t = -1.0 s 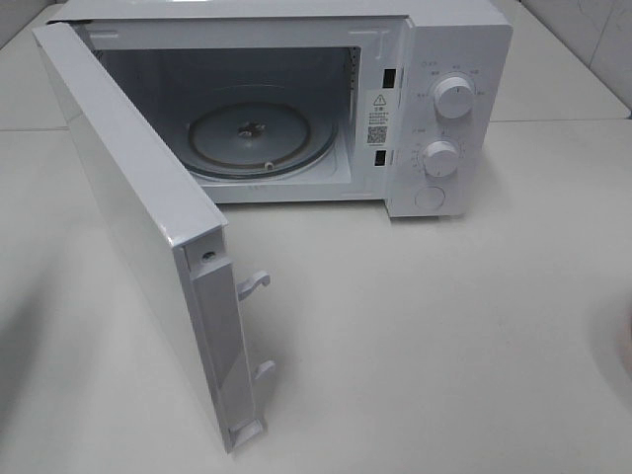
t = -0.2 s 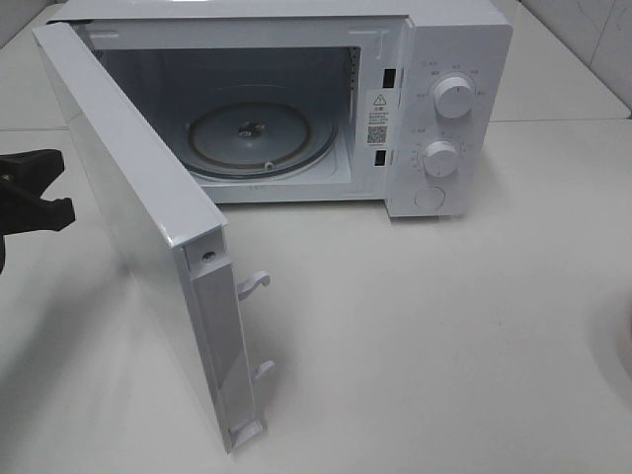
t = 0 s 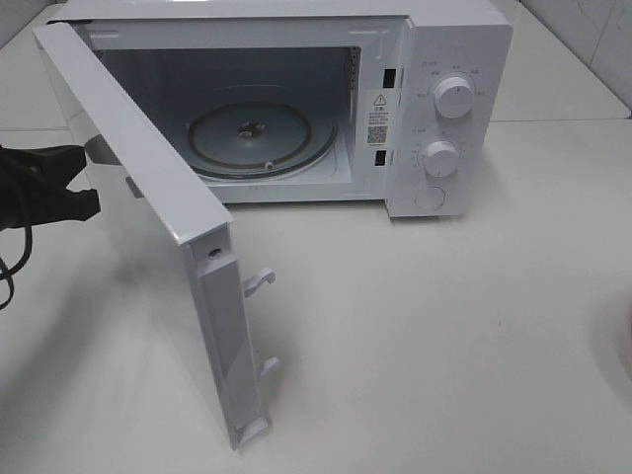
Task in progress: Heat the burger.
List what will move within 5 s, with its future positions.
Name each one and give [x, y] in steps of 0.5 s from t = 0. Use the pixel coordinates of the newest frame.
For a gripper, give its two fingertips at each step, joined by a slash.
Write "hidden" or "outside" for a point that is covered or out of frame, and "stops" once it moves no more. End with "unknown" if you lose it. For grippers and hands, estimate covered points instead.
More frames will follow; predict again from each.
white microwave door: [150, 222] [223, 153] [233, 133] [233, 125] stops
left gripper: [84, 156]/[99, 201] [130, 135]/[145, 178] [193, 135]/[208, 177] [257, 133]/[274, 174] [318, 124]/[338, 163] [387, 142]/[397, 181] [462, 178]/[452, 218] [407, 254]/[380, 298] [205, 239]/[186, 273] outside outside

